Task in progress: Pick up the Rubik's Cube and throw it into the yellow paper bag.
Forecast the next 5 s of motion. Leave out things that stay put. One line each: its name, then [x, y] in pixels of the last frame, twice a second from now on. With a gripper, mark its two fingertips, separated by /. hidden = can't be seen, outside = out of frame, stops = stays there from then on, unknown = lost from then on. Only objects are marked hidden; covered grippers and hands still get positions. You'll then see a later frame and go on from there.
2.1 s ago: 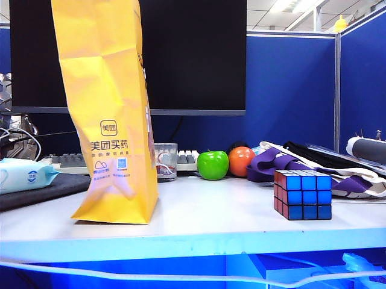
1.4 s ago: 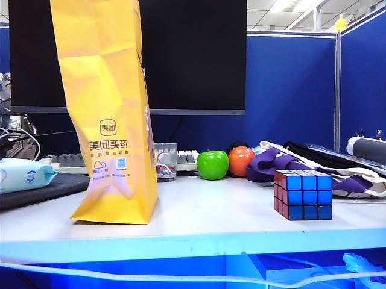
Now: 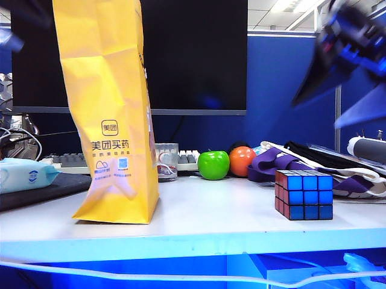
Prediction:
Rubik's Cube: [303, 194] [303, 194] [303, 194] [303, 194] [301, 191] [291, 175] [243, 57] hidden hidden hidden hidden
robot's left gripper: [30, 51]/[56, 27] [54, 55]/[68, 23] outside [142, 2]/outside [153, 11]/outside [141, 10]/outside outside outside outside outside outside
robot's right gripper: [298, 101]/[341, 121] [292, 138]/[336, 154] [289, 144]/[333, 159] [283, 165]/[326, 178] [274, 182]/[315, 194] [274, 171]/[302, 180] [228, 33]/[248, 50] outside outside outside outside

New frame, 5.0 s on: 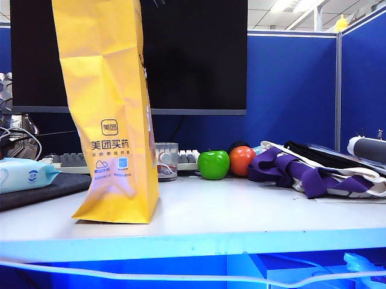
yellow paper bag: [108, 106] [106, 107] [103, 107] stops
robot's right gripper: outside outside outside outside outside [321, 50]/[339, 55] [318, 69]/[319, 70] [324, 71]/[325, 71] [333, 61]/[334, 61] outside outside

